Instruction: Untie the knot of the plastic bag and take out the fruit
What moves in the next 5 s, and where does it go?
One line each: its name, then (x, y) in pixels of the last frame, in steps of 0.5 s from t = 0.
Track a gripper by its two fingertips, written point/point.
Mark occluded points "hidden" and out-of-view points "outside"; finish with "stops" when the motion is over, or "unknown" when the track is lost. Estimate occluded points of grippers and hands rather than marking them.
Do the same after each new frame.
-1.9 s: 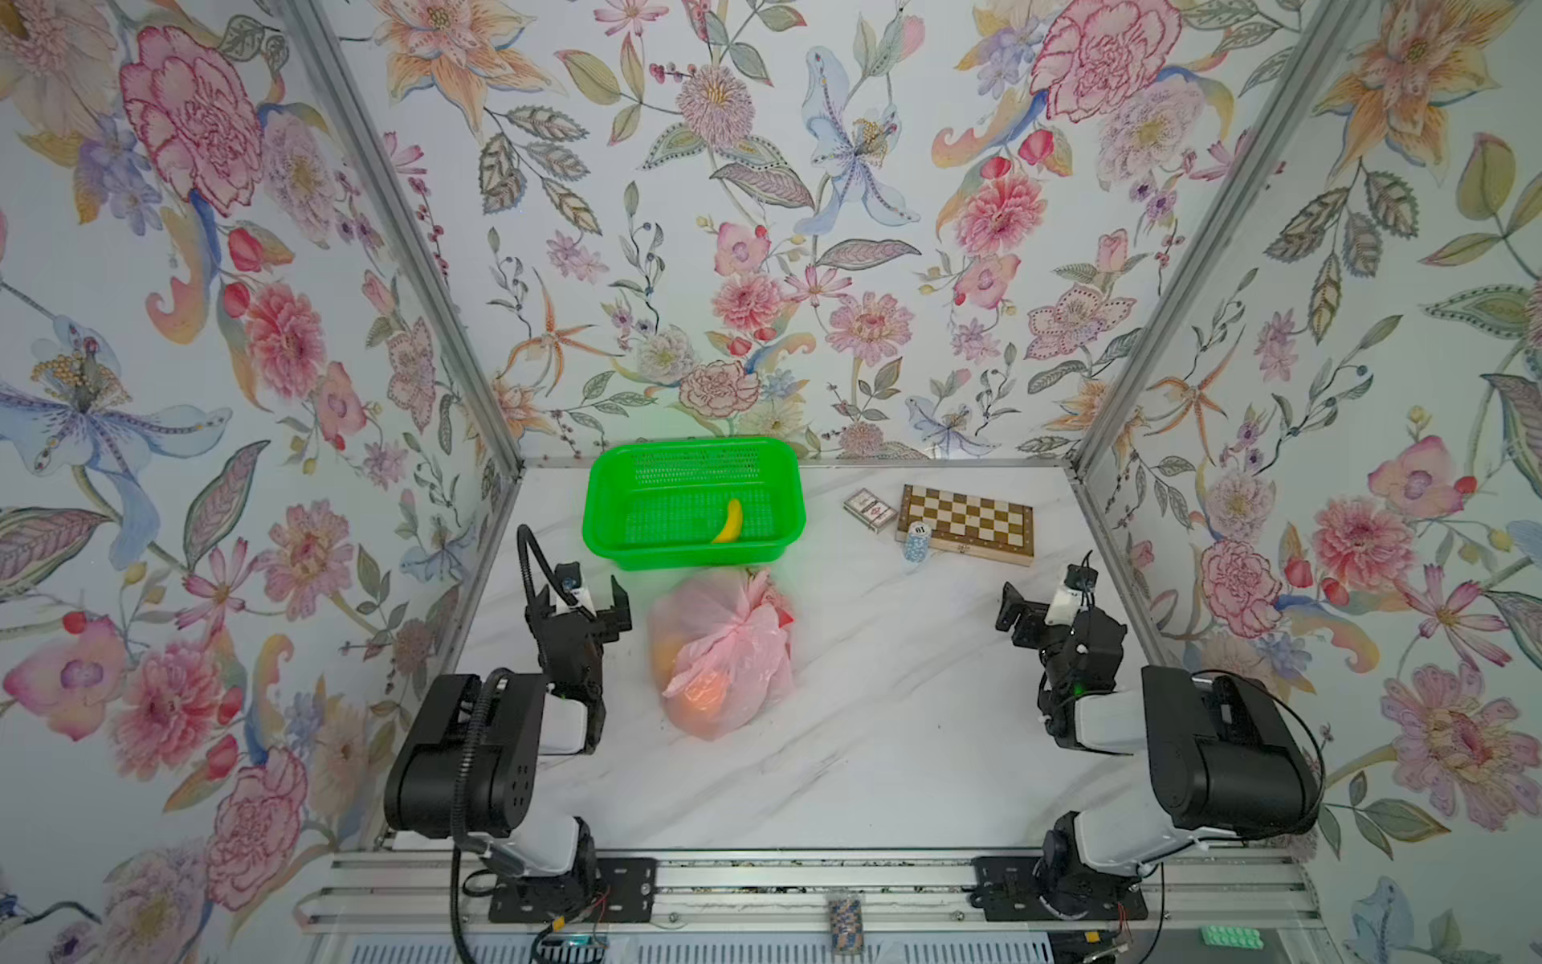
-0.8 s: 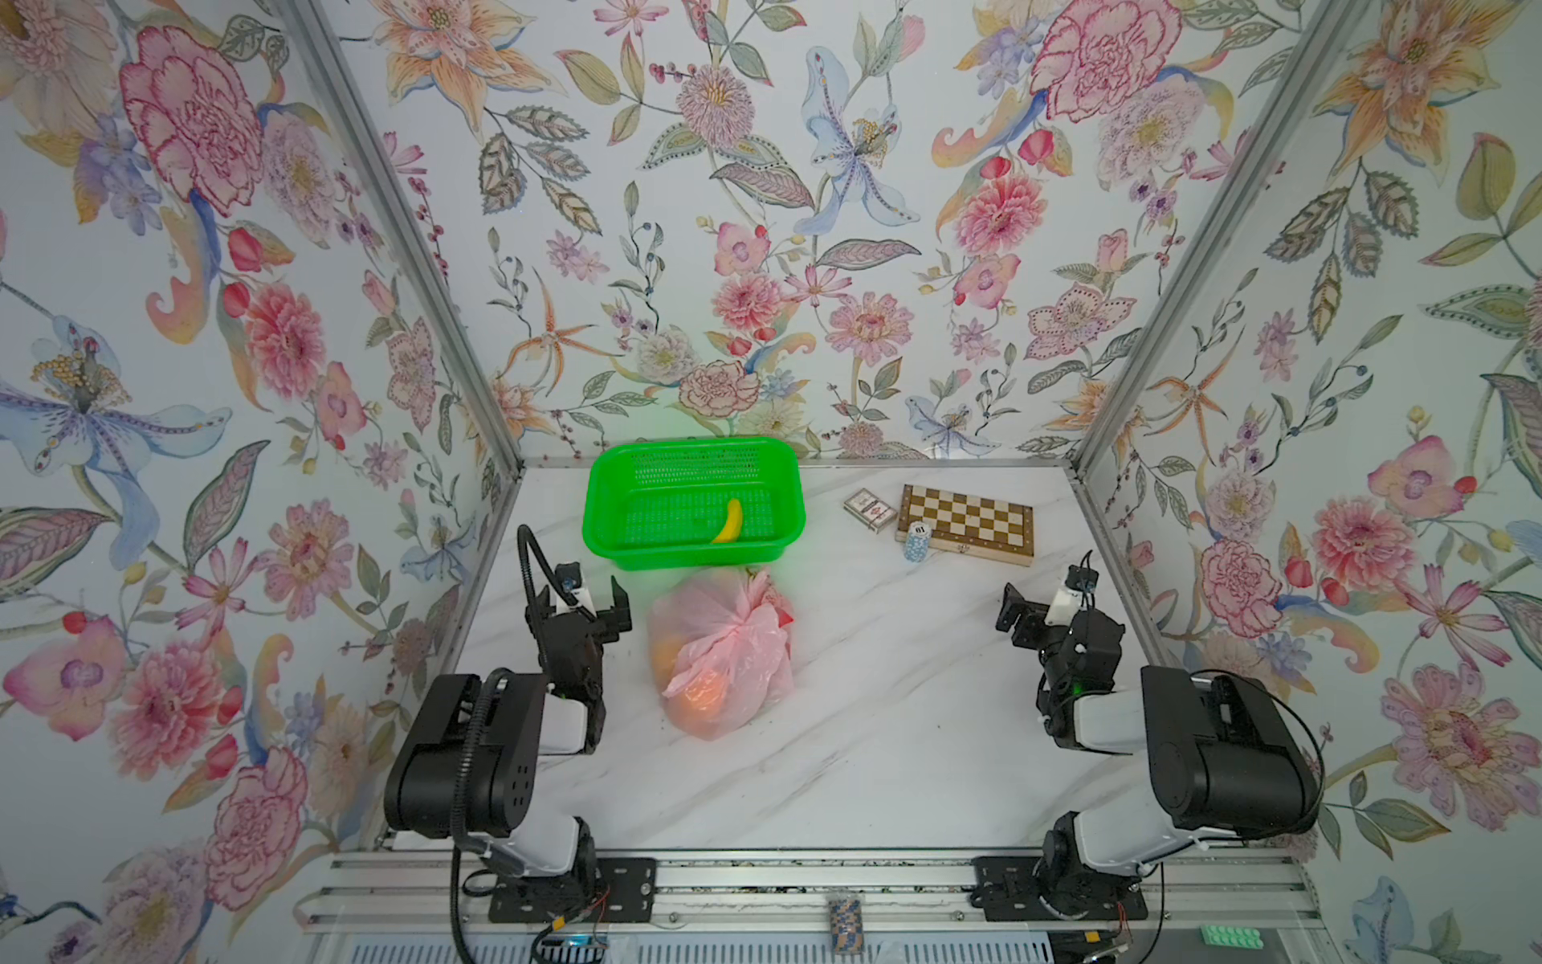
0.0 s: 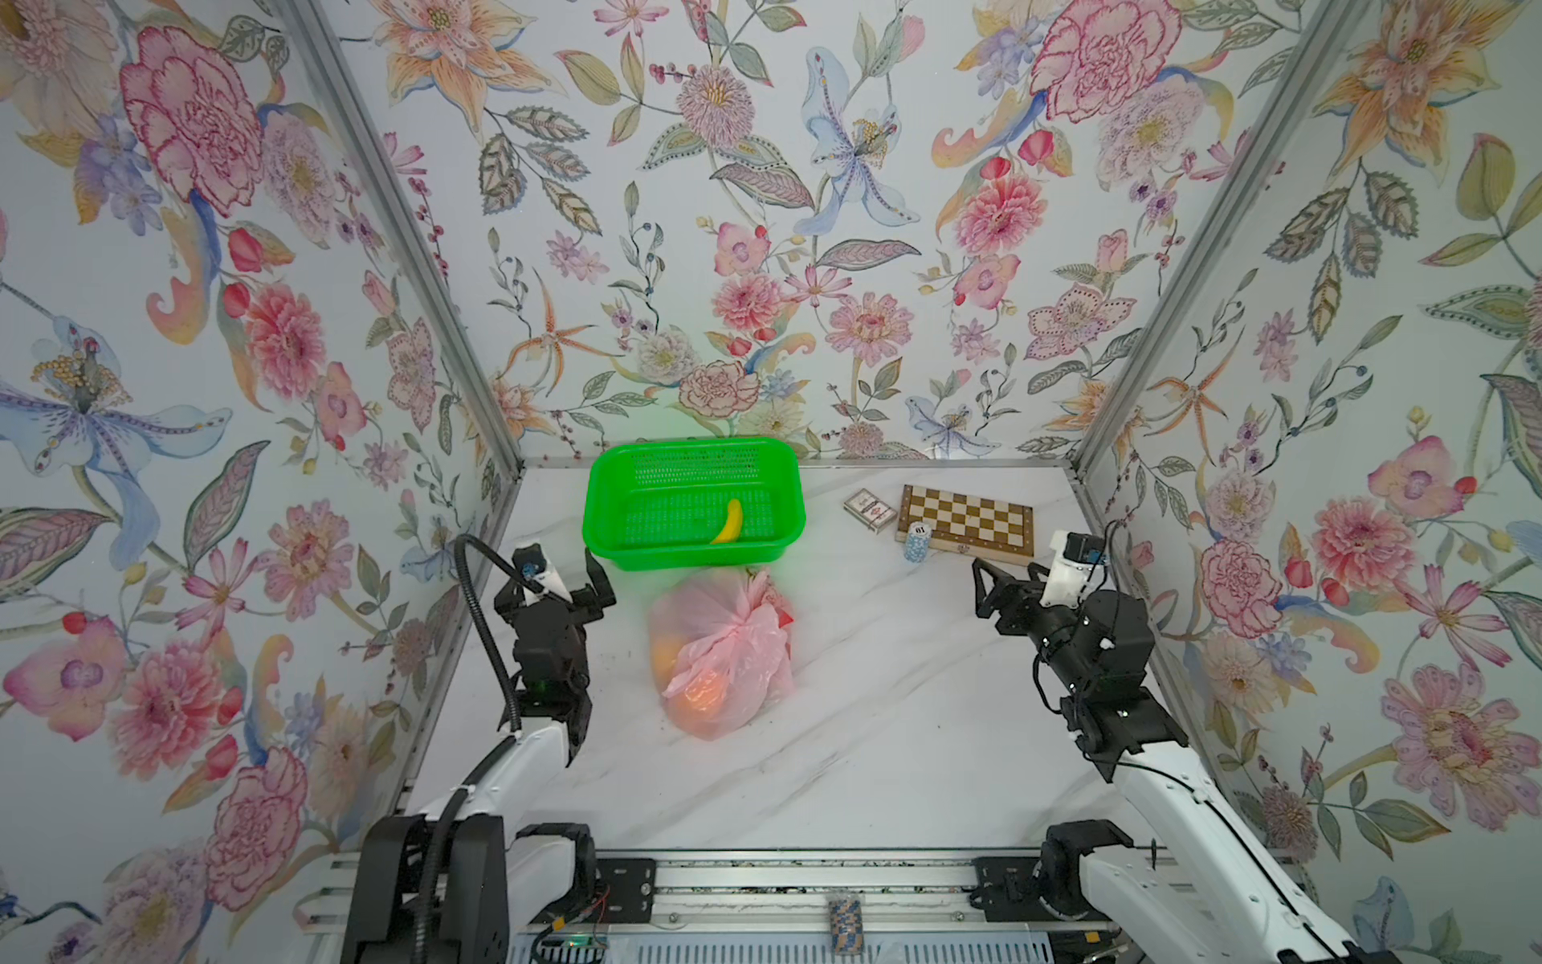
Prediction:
orange: (699, 692) (699, 692) (699, 692) (699, 692) (703, 694) (728, 696) (737, 698) (742, 700) (744, 701) (743, 697) (743, 688)
robot's left gripper: (523, 572)/(588, 554) (625, 545)/(670, 534) (688, 596)/(724, 590) (698, 611)/(732, 607) (725, 619)/(736, 618) (727, 607)/(728, 607) (710, 596)/(712, 596) (688, 554)/(728, 570) (719, 575)/(751, 615) (723, 601)/(739, 617) (716, 580)/(718, 581)
robot's right gripper: (977, 562)/(1029, 567) (845, 641)/(882, 635) (779, 634)/(814, 629) (761, 641)/(779, 640) (765, 640)/(770, 640) (796, 639)/(797, 639) (822, 635)/(838, 639) (804, 606)/(828, 600) (773, 637)/(799, 625) (779, 643)/(787, 640) (805, 659)/(806, 659)

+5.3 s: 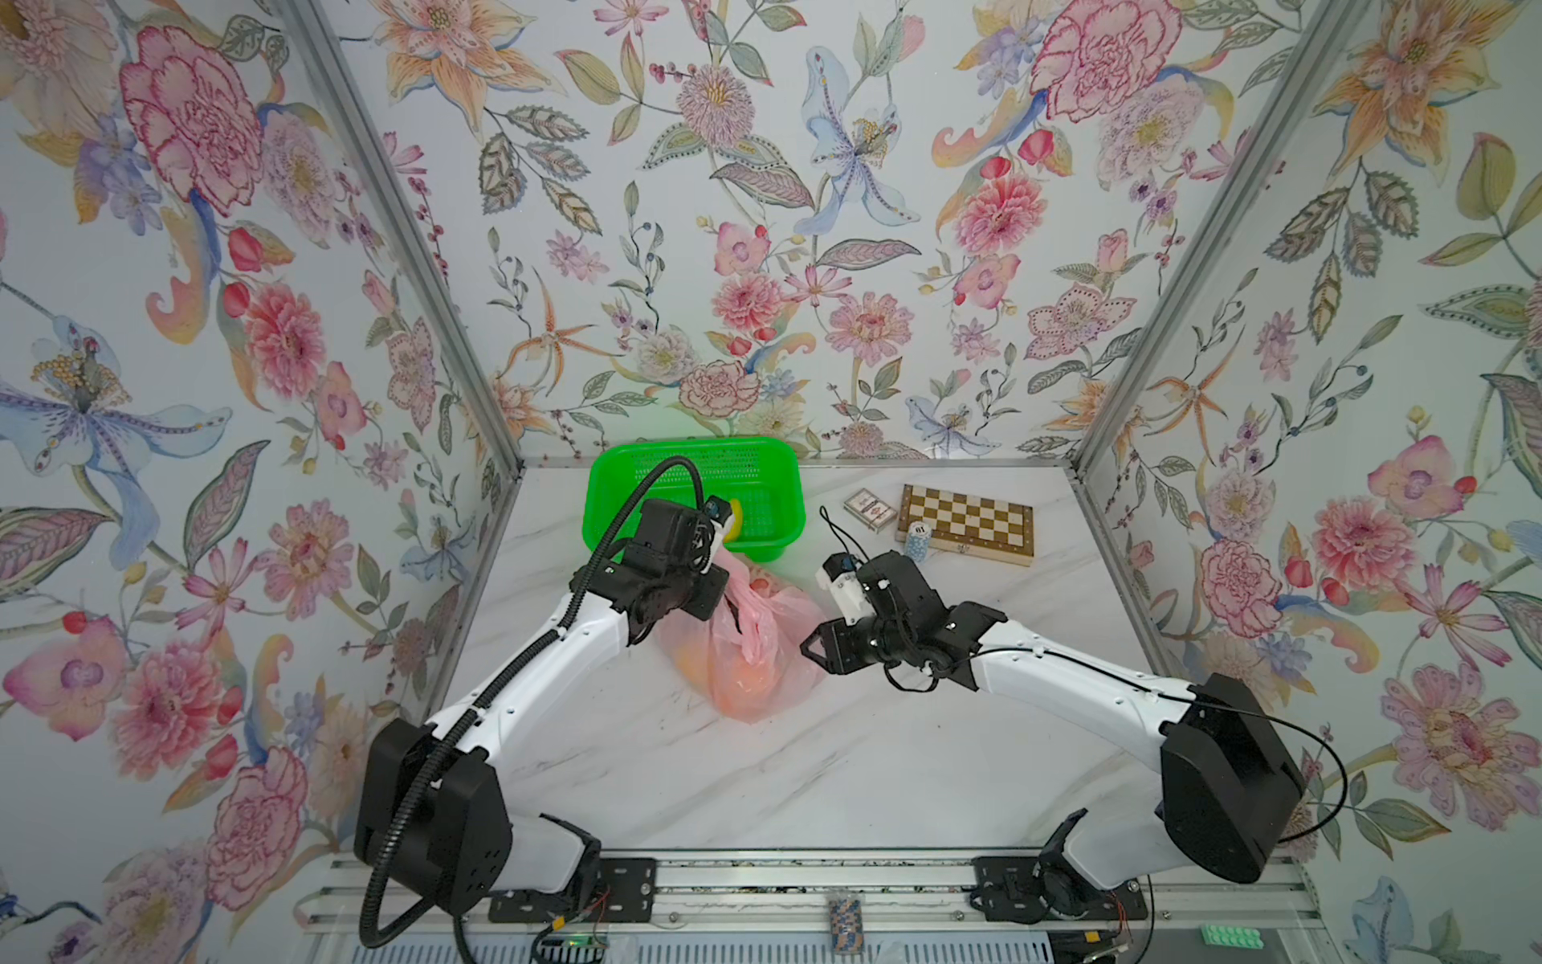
robot's left gripper: (711, 576)/(714, 577) (719, 576)/(722, 577) (711, 576)/(713, 577) (660, 578)/(679, 583) (710, 552)/(735, 591) (710, 563)/(732, 626) (719, 532)/(723, 535) (741, 504)/(745, 505) (716, 522)/(743, 526) (686, 578)/(725, 580) (716, 604)/(730, 605)
robot's right gripper: (801, 649)/(820, 643) (741, 594)/(773, 581) (758, 612)/(762, 610) (796, 615)/(797, 614) (792, 609)/(794, 608) (789, 611)/(791, 610) (786, 618)/(787, 618) (745, 681)/(752, 671) (757, 644)/(782, 617) (780, 580)/(806, 581) (738, 579)/(781, 582)

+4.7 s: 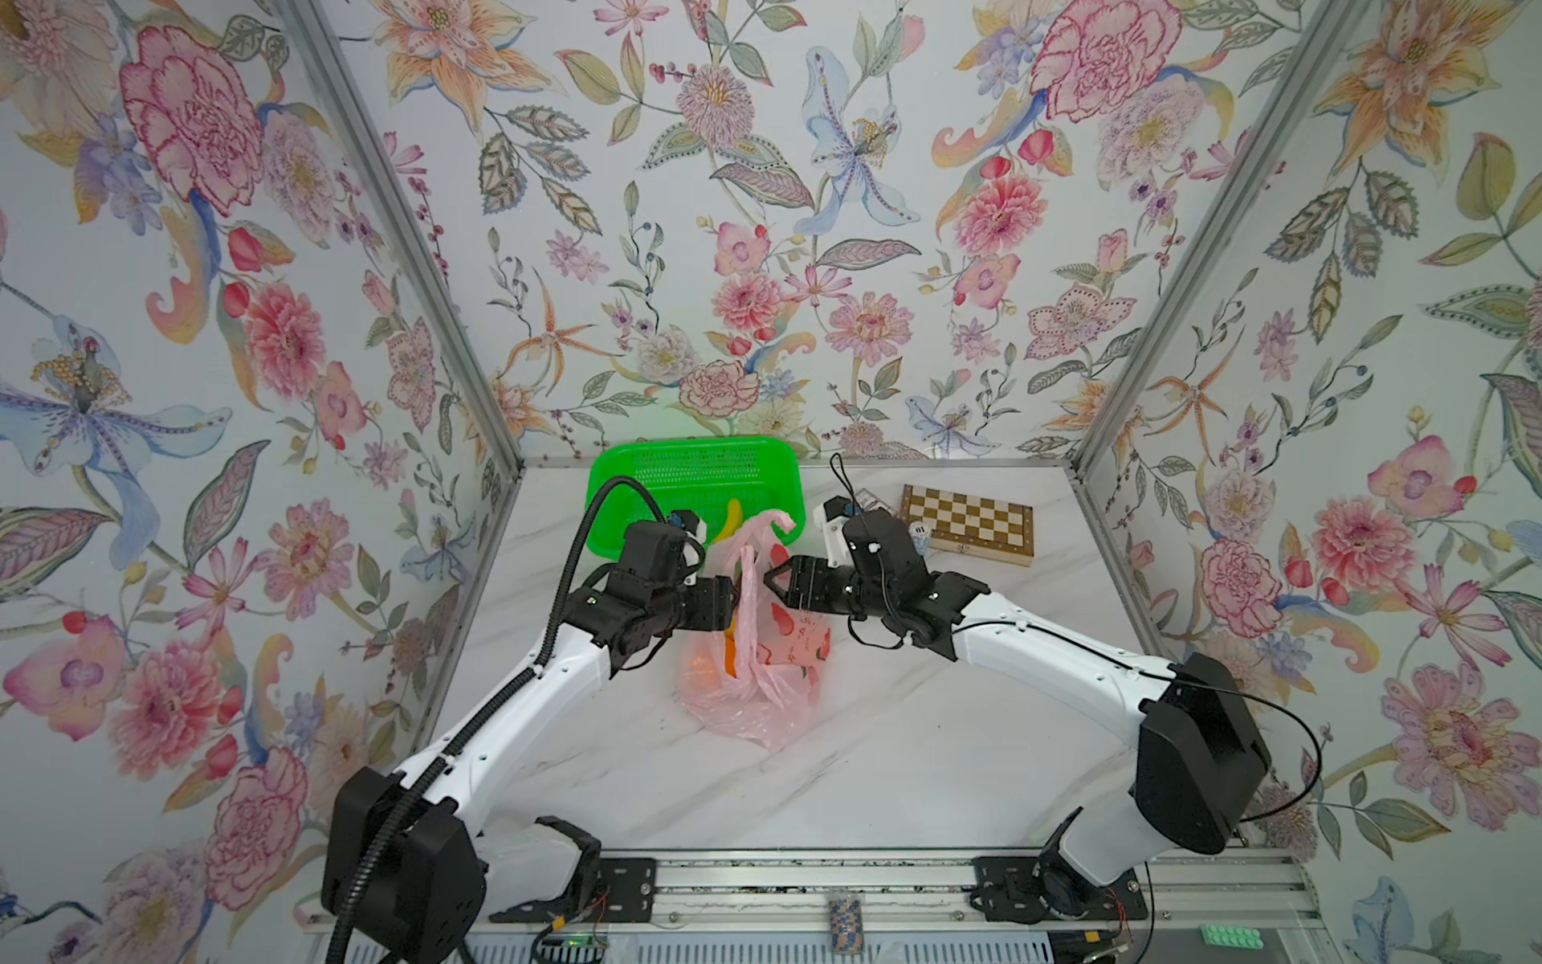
robot's left gripper: (695, 594)/(737, 597) (725, 603)/(726, 603) (702, 593)/(703, 593) (633, 588)/(634, 588) (624, 573)/(660, 574) (678, 516)/(719, 543) (731, 554)/(759, 585) (748, 551)/(749, 552) (736, 523)/(737, 524) (732, 521)/(733, 522) (724, 518)/(729, 521)
robot's right gripper: (765, 579)/(797, 583) (732, 593)/(778, 592) (792, 602)/(794, 602) (880, 593)/(881, 593) (875, 577)/(898, 580) (825, 573)/(870, 570) (798, 607)/(843, 599) (780, 610)/(824, 596) (768, 601)/(811, 579) (762, 628)/(779, 616) (755, 738)/(758, 734)

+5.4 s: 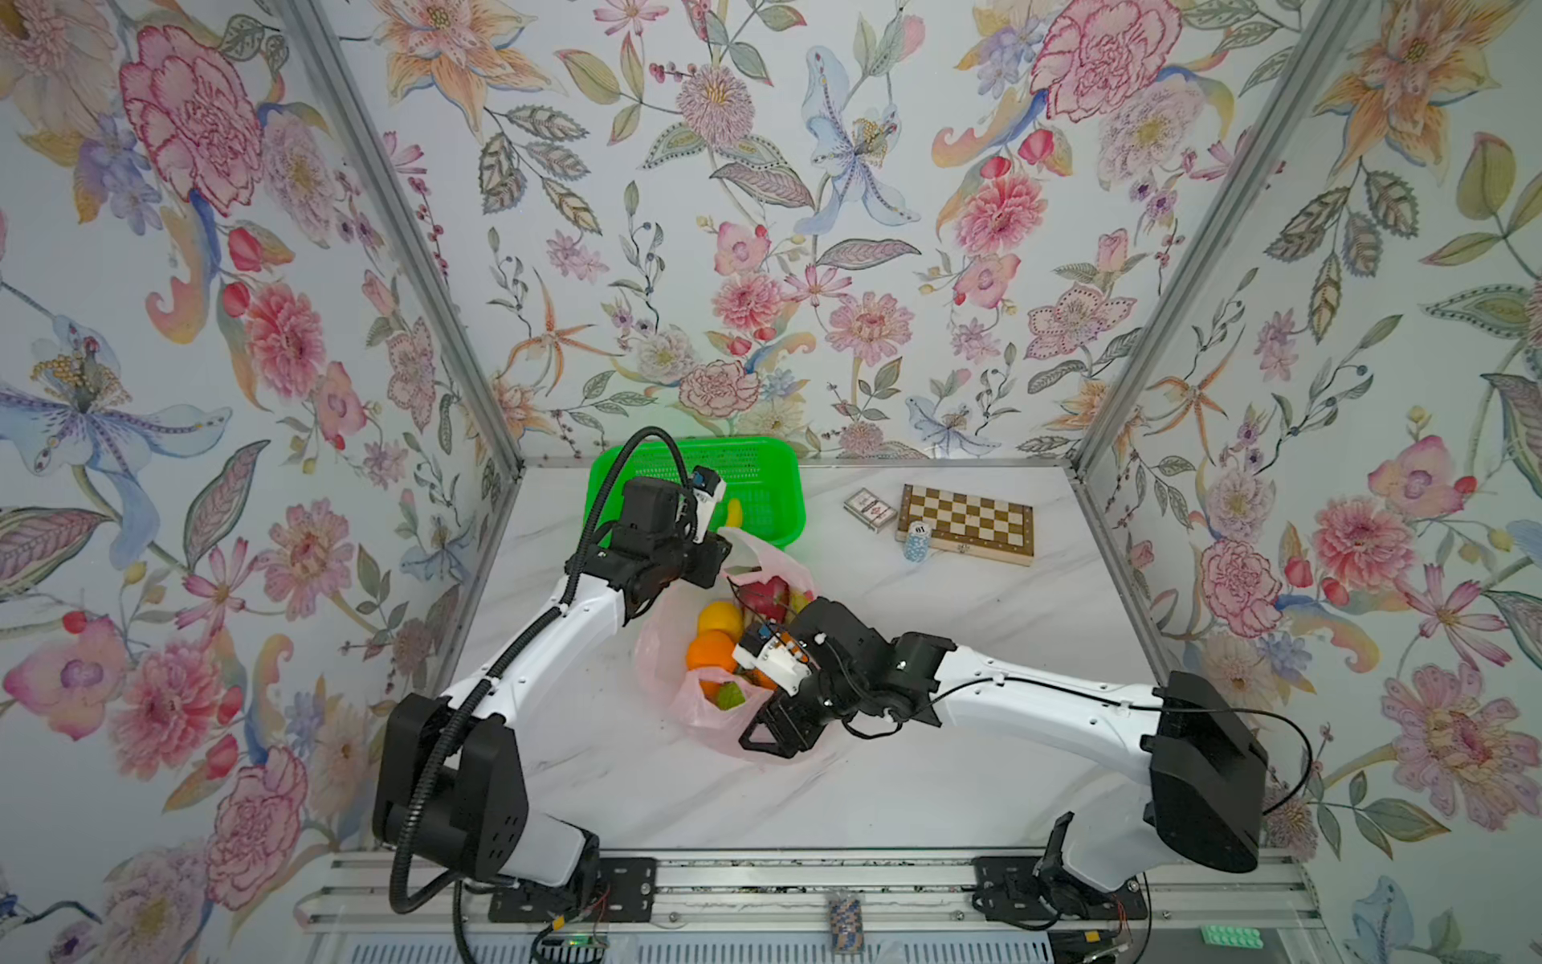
pink plastic bag: (730, 641) (742, 645) (752, 648) stops
orange: (761, 668) (764, 668) (766, 668) (766, 666) (765, 667) (762, 665) (759, 662) (757, 660) (766, 651) (773, 607) (769, 609)
robot's left gripper: (711, 541)/(731, 548) (688, 523)/(722, 532) (723, 623)/(752, 628) (710, 727)/(737, 730) (704, 670)/(747, 677) (682, 635)/(729, 644) (692, 627)/(739, 635) (709, 623)/(754, 636) (712, 620)/(756, 647) (719, 594)/(767, 637) (742, 581)/(787, 635)
robot's right gripper: (742, 744)/(762, 719) (731, 674)/(767, 642) (760, 667)/(794, 655) (775, 718)/(812, 705) (762, 662)/(803, 652) (756, 659)/(795, 648) (751, 671)/(780, 660) (752, 670)/(773, 662) (762, 650)/(782, 644) (777, 603)/(793, 605) (768, 594)/(778, 599)

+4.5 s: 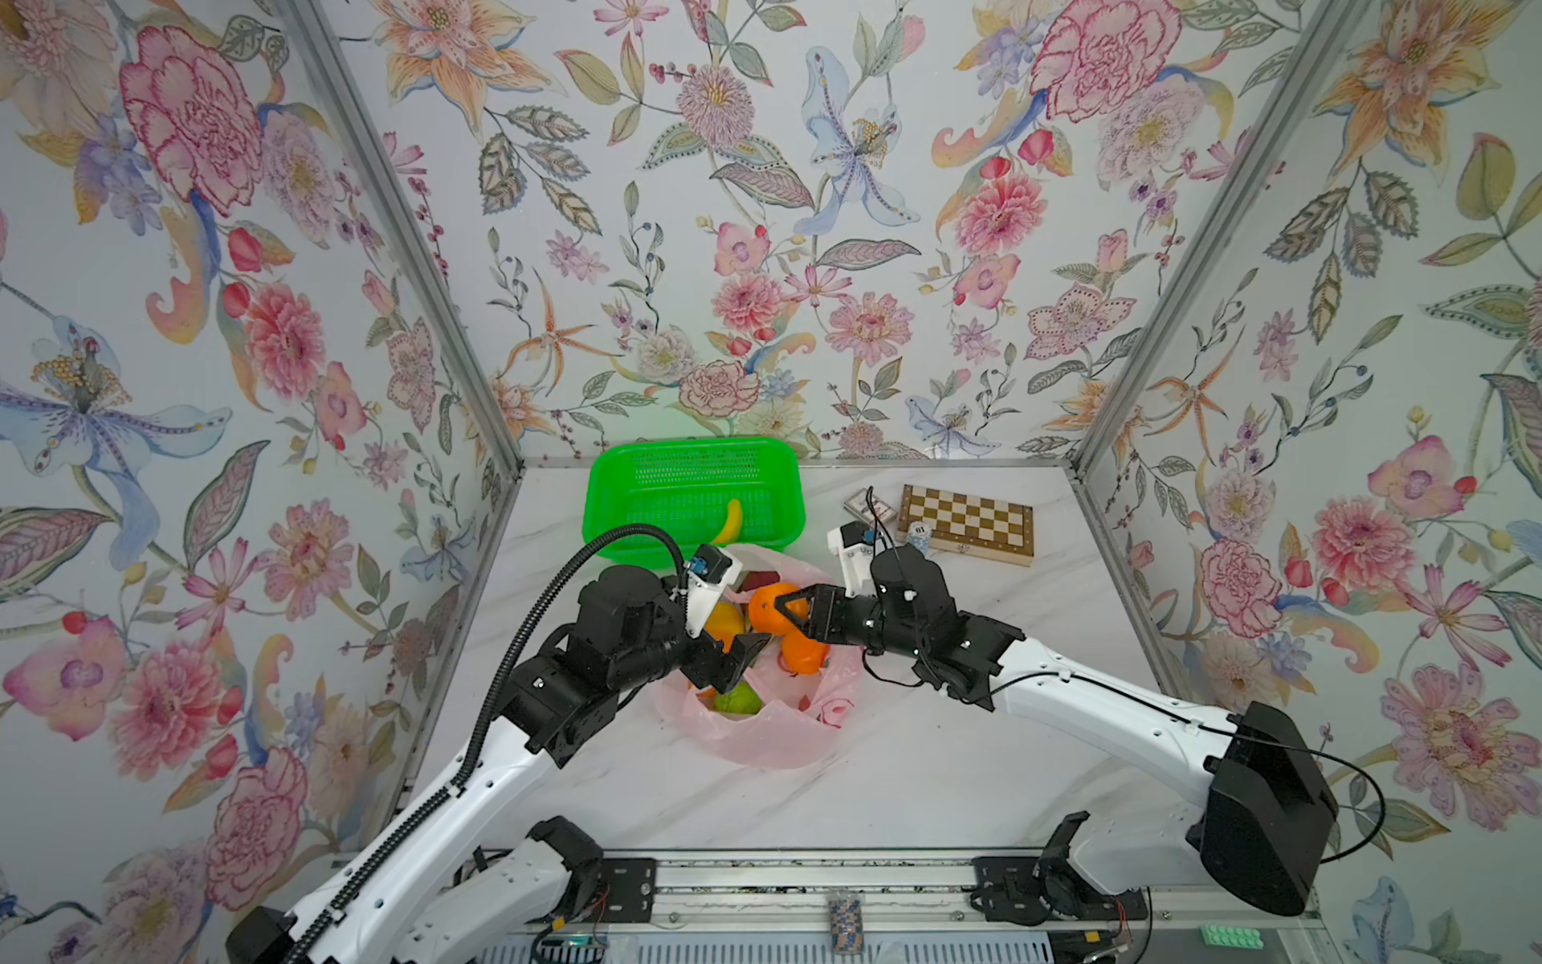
orange: (773, 607) (769, 609) (764, 596) (747, 513) (677, 469) hidden hidden hidden (636, 492) stops
robot's left gripper: (719, 594)/(767, 637) (742, 581)/(787, 635) (754, 587)/(784, 621) (726, 509)/(763, 532) (653, 471)/(691, 474) (635, 470)/(668, 470) (623, 490)/(654, 489) (616, 494)/(656, 493) (601, 445)/(645, 441) (650, 484)/(693, 482) (643, 588)/(689, 589)
robot's right gripper: (777, 603)/(793, 605) (768, 594)/(778, 599) (767, 593)/(777, 598) (786, 567)/(810, 573) (764, 562)/(801, 564) (738, 571)/(783, 568) (727, 570)/(774, 569) (722, 565)/(768, 565) (740, 587)/(787, 585) (758, 625)/(801, 622) (728, 651)/(767, 648)

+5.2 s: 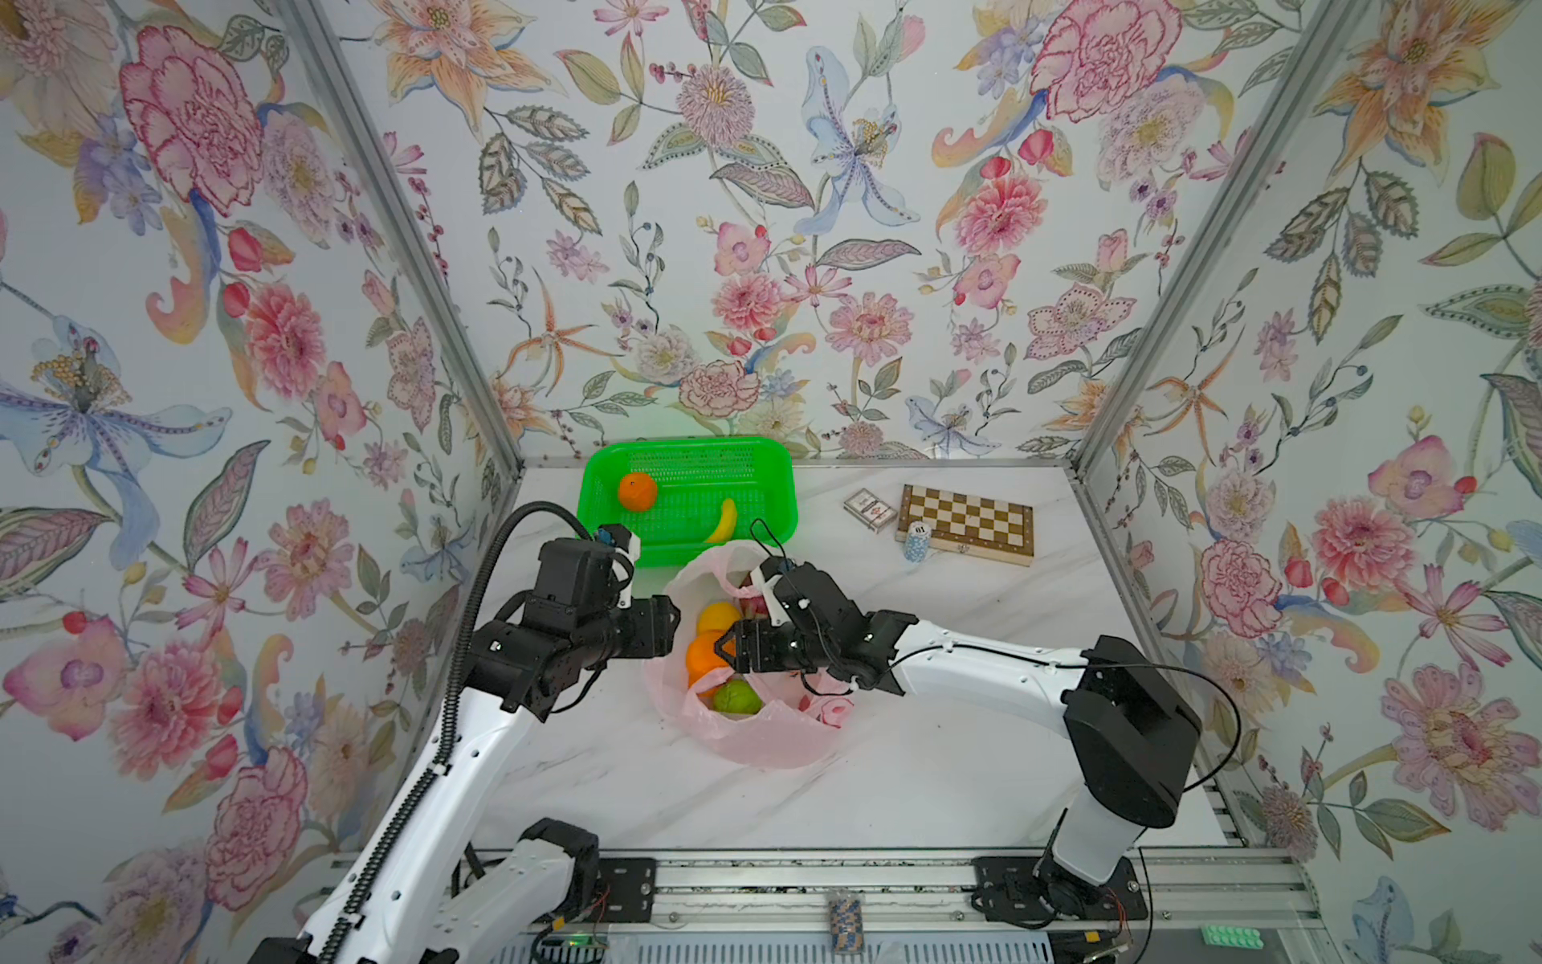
orange: (711, 658) (708, 658) (699, 658) (709, 645) (726, 623) (729, 602) (723, 612) (723, 612) (718, 542) (658, 475) hidden
robot's left gripper: (633, 617)/(679, 616) (631, 647)/(676, 644) (632, 640)/(678, 637) (643, 619)/(689, 622) (670, 592)/(720, 621) (697, 584)/(745, 630) (712, 583)/(751, 631) (723, 594)/(750, 630) (704, 524)/(739, 553) (639, 465)/(677, 478) (611, 472)/(645, 477)
robot's right gripper: (715, 648)/(754, 645) (692, 652)/(731, 651) (693, 653)/(710, 654) (712, 637)/(725, 639) (737, 612)/(748, 614) (742, 593)/(751, 596) (732, 605)/(741, 607) (730, 606)/(745, 610) (753, 571)/(787, 576) (753, 575)/(792, 580) (705, 587)/(762, 576)

